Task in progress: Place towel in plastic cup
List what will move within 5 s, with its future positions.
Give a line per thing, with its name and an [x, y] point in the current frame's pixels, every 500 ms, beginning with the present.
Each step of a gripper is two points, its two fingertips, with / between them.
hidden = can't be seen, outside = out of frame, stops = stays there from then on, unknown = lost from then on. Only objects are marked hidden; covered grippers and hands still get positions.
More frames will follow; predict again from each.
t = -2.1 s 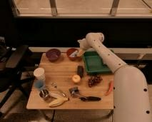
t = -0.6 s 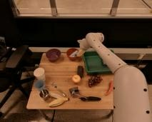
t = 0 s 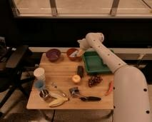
robot's right gripper: [79, 55]/[79, 42] [78, 54]/[77, 41] [77, 53]/[76, 41] [77, 53]/[76, 41] [77, 52]/[75, 40] [75, 53]/[74, 41] [75, 55]/[73, 43] [75, 56]/[73, 44] [75, 56]/[74, 47] [74, 52]/[74, 50] [74, 50]/[74, 49]

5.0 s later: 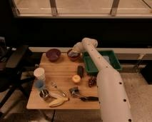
light blue towel: [73, 54] [70, 50] [64, 51] [58, 56] [51, 61] [49, 63] [45, 69] [39, 77] [36, 82] [39, 84] [41, 84]
robot's right gripper: [74, 50]/[74, 49] [72, 44]/[71, 43] [70, 44]/[70, 43] [67, 45]/[67, 44] [54, 54]/[54, 53] [51, 57]/[50, 56] [47, 61]/[46, 60] [39, 70]/[39, 69] [36, 75]/[36, 74] [41, 82]/[36, 72] [44, 84]/[38, 69]

